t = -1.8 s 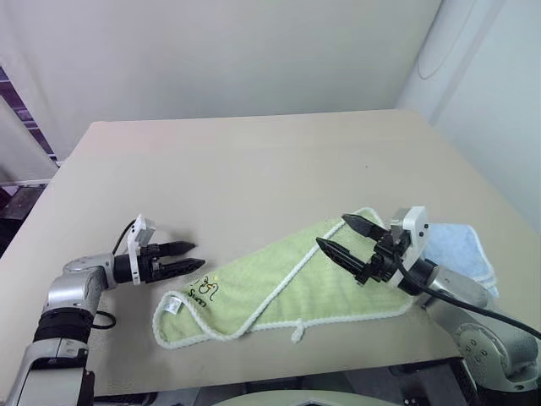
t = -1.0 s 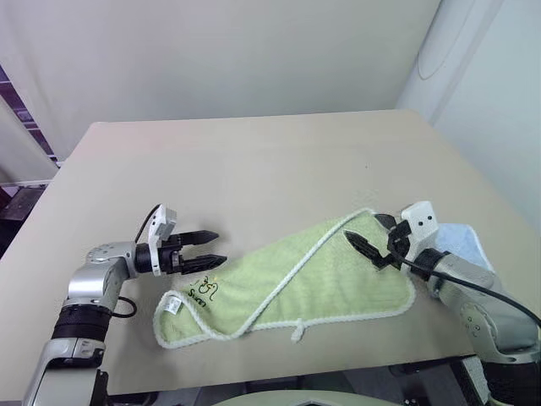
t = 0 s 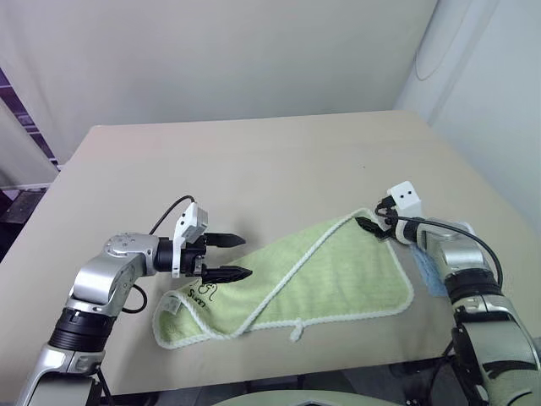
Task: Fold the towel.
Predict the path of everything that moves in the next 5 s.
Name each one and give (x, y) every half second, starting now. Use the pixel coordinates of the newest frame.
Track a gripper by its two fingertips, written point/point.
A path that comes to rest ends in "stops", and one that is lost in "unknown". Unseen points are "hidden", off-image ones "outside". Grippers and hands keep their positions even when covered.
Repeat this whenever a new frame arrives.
green towel: (300, 286) (302, 271) (298, 247) (313, 226) (324, 209) (323, 210) (322, 209) (314, 212) (300, 210) (293, 198) (286, 187)
left gripper: (246, 241)/(253, 272) (251, 237)/(257, 269) (258, 234)/(264, 267) (275, 246)/(282, 279) (292, 255)/(298, 290) (304, 260)/(306, 292) (309, 266)/(310, 281) (286, 235)/(286, 238) (238, 173)/(238, 176) (217, 164)/(217, 167) (196, 156)/(195, 159)
right gripper: (355, 217)/(370, 217) (363, 187)/(372, 186) (366, 143)/(369, 141) (382, 127)/(385, 125) (392, 116)/(396, 113) (389, 118)/(392, 116) (388, 118)/(391, 116) (389, 118)/(393, 116) (393, 118)/(396, 116) (391, 134)/(394, 131) (390, 149)/(392, 147)

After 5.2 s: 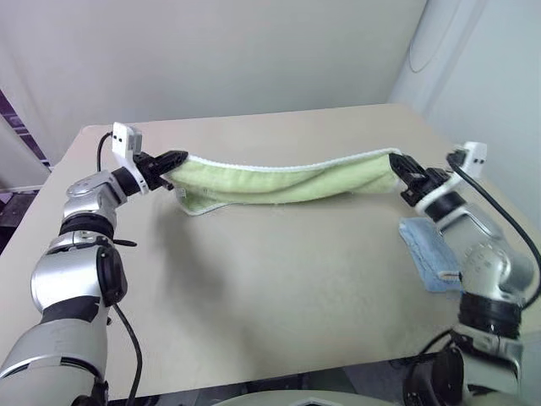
green towel: (283, 182) (275, 225) (271, 258) (273, 261) (274, 265) (275, 266) (275, 266) (275, 266) (275, 266) (277, 263) (281, 260)
left gripper: (188, 152)/(187, 156) (176, 210)/(175, 214) (168, 243)/(168, 247) (172, 236)/(172, 239) (177, 229)/(177, 231) (175, 220)/(180, 225) (166, 207)/(184, 218) (197, 208)/(207, 223) (214, 224)/(220, 243) stops
right gripper: (389, 155)/(391, 153) (394, 222)/(396, 221) (390, 264)/(393, 262) (383, 256)/(385, 255) (376, 248)/(378, 247) (371, 241)/(379, 240) (369, 232)/(391, 233) (365, 266)/(366, 258) (363, 301)/(358, 279) (377, 284)/(371, 264) (373, 260)/(373, 257)

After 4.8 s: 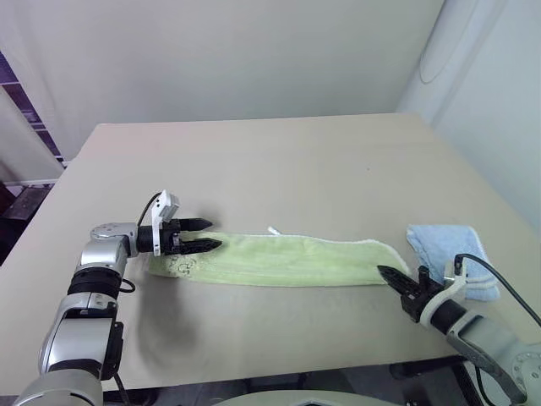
green towel: (278, 261) (285, 260) (262, 261) (256, 261) stops
left gripper: (213, 223)/(222, 243) (211, 217)/(221, 235) (214, 217)/(224, 234) (218, 211)/(228, 229) (275, 208)/(276, 217) (297, 256)/(298, 261) (280, 244)/(282, 255) (224, 239)/(225, 247) (178, 254)/(176, 256) (183, 267)/(176, 277) (187, 268)/(180, 276)
right gripper: (378, 268)/(378, 266) (365, 247)/(365, 244) (306, 263)/(307, 261) (278, 281)/(292, 270) (321, 239)/(330, 233) (314, 255)/(318, 251) (312, 252)/(314, 249) (303, 240)/(304, 237) (289, 237)/(291, 234) stops

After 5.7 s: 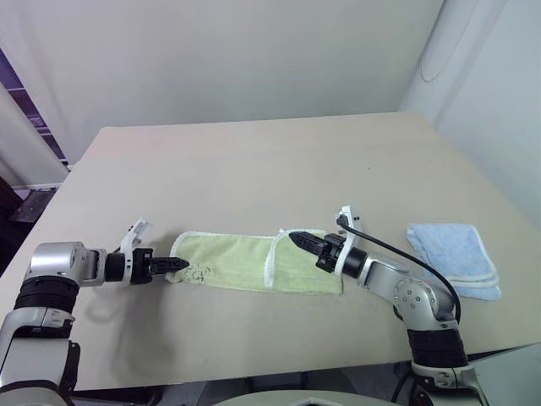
green towel: (258, 262) (267, 261) (266, 261) (249, 256) (238, 255) stops
left gripper: (189, 263)/(184, 267) (206, 259)/(203, 262) (215, 250)/(214, 253) (200, 237)/(197, 239) (188, 233)/(186, 235) (169, 235)/(168, 237) (145, 240)/(144, 242) (133, 242)/(130, 245) (135, 245)/(126, 254) (140, 242)/(133, 251) (150, 232)/(151, 241)

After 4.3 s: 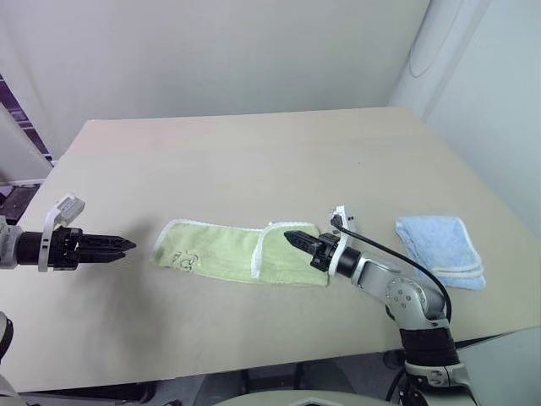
green towel: (242, 253) (240, 253) (238, 253) (237, 253) (244, 252) (249, 252) (249, 252) (251, 250) (273, 246) (288, 255) (290, 255)
left gripper: (136, 245)/(126, 255) (146, 236)/(144, 245) (157, 227)/(162, 235) (157, 238)/(160, 240) (170, 250)/(168, 253) (184, 247)/(179, 254) (188, 244)/(184, 249) (194, 236)/(193, 239) (243, 229)/(243, 232) (303, 251)/(302, 254) (314, 261)/(312, 262)
right gripper: (284, 233)/(285, 232) (284, 235)/(285, 233) (283, 236)/(285, 234) (282, 237)/(284, 234) (283, 236)/(284, 234) (285, 237)/(286, 235) (286, 238)/(288, 235) (292, 237)/(293, 234) (309, 228)/(311, 225) (334, 233)/(336, 230) (341, 233)/(344, 230)

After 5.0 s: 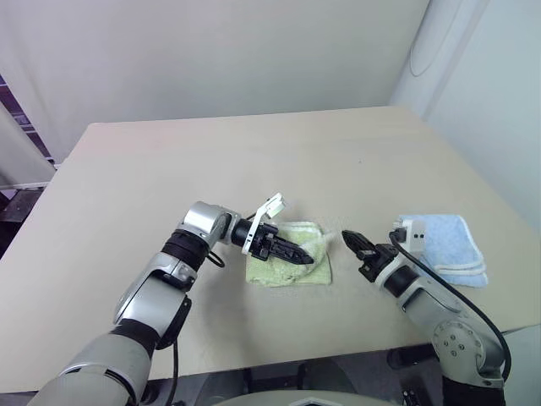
green towel: (290, 255) (292, 255) (294, 255) (296, 256) (296, 257) (296, 256) (294, 256) (297, 257) (311, 258) (321, 256) (293, 225)
left gripper: (314, 261)/(312, 262) (298, 233)/(299, 250) (290, 225)/(291, 243) (292, 247)/(292, 250) (287, 248)/(287, 251) (267, 239)/(273, 247) (255, 240)/(253, 250) (271, 254)/(260, 264) (296, 257)/(286, 266) (307, 254)/(302, 259) (282, 223)/(281, 226)
right gripper: (341, 233)/(344, 230) (331, 218)/(333, 216) (317, 216)/(319, 213) (301, 235)/(303, 233) (308, 243)/(312, 239) (324, 234)/(337, 231) (327, 233)/(335, 231) (326, 233)/(327, 230) (332, 230)/(333, 227) (336, 227)/(338, 225) (334, 225)/(336, 223)

